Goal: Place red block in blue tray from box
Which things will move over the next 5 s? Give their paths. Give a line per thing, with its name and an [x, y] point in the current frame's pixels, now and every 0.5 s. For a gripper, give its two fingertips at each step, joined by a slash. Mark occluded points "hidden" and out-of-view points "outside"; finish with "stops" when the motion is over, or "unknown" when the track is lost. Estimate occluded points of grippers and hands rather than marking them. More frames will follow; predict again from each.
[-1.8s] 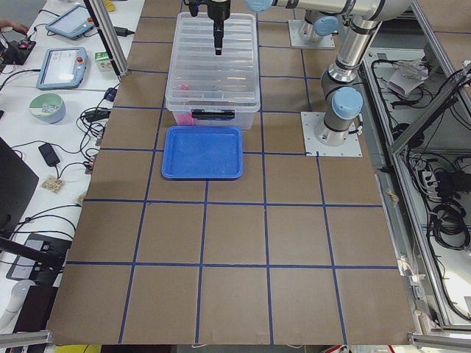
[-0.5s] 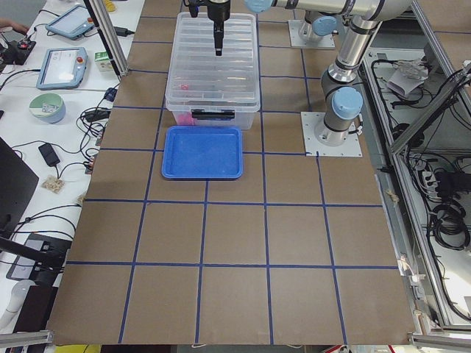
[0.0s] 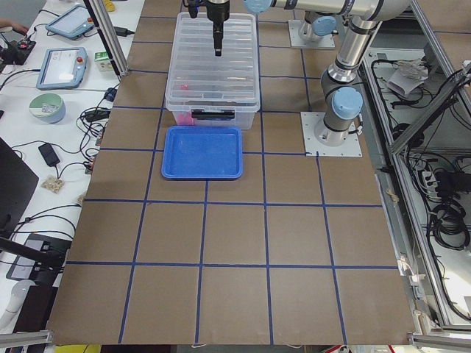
clear plastic box lid: [214, 55] [214, 55] [214, 53] [215, 42] [216, 33] [216, 30] stops
robot's left gripper: [219, 56]/[219, 42] [218, 56]/[219, 42] [218, 56]/[219, 42] [219, 56]/[219, 41] [219, 56]/[219, 41] [219, 55]/[219, 41] [219, 55]/[219, 41] [219, 56]/[219, 42] [218, 73]/[219, 59] [222, 94]/[224, 80] [227, 103]/[228, 89]
robot's right gripper: [220, 13]/[222, 4] [219, 21]/[220, 11] [218, 18]/[219, 6] [218, 9]/outside [217, 1]/outside outside outside outside outside outside outside

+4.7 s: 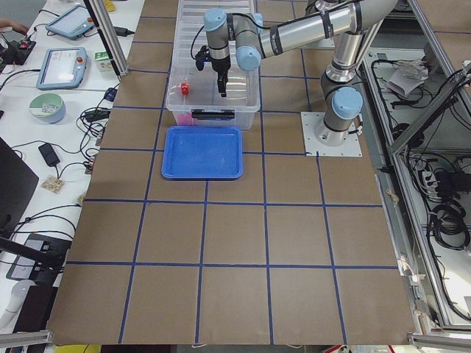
red block: hidden hidden hidden hidden hidden [219, 105] [217, 100] [214, 94] [211, 99] [210, 123] [209, 146]
robot's left gripper: [224, 97]/[226, 83] [228, 106]/[229, 92] [227, 107]/[229, 94] [227, 112]/[229, 99] [228, 117]/[230, 104] [227, 116]/[227, 111] [216, 104]/[217, 99] [214, 89]/[215, 84] [211, 118]/[212, 111] [212, 149]/[212, 142] [210, 159]/[211, 152]

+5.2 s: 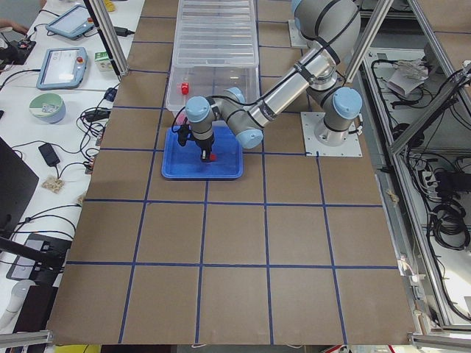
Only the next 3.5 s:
clear plastic box lid: [216, 26] [216, 29] [215, 34] [215, 46] [215, 55] [214, 62] stops
robot's left gripper: [207, 161]/[209, 151] [203, 133]/[206, 115] [208, 77]/[212, 61] [215, 57]/[218, 42] stops
robot's right gripper: outside outside outside [220, 10]/[221, 1] [221, 17]/[221, 8] [217, 10]/[217, 1] outside outside

